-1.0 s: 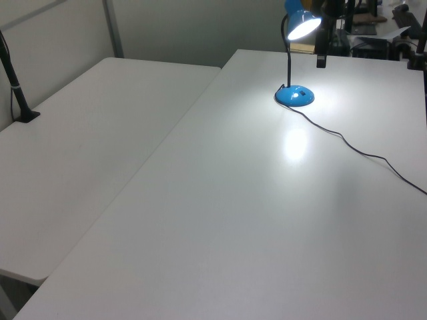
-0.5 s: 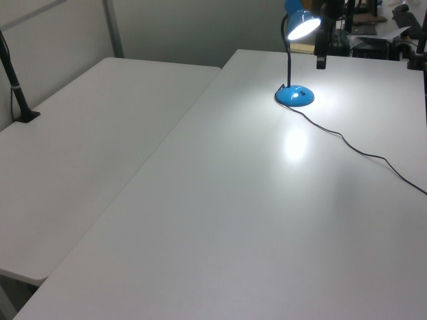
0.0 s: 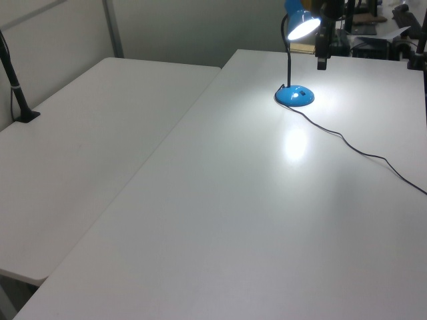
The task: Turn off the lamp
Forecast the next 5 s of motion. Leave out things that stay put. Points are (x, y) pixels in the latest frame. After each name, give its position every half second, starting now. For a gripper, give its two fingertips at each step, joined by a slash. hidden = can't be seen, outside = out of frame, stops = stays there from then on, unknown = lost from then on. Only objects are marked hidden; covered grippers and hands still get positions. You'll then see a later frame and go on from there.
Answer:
gripper: (326, 58)/(322, 69) (324, 66)/(324, 66) (325, 67)/(325, 67) (317, 87)/(317, 87) (307, 94)/(307, 94) (301, 94)/(300, 94) (302, 94)/(302, 94) stops

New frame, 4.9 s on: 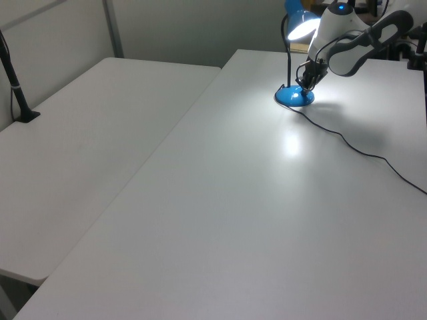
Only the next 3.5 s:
gripper: (305, 94)/(304, 94) (305, 95)/(305, 95) (306, 98)/(306, 98) (295, 105)/(295, 105) (302, 91)/(302, 91) (319, 75)/(319, 75) (320, 62)/(316, 73) (321, 56)/(315, 72)

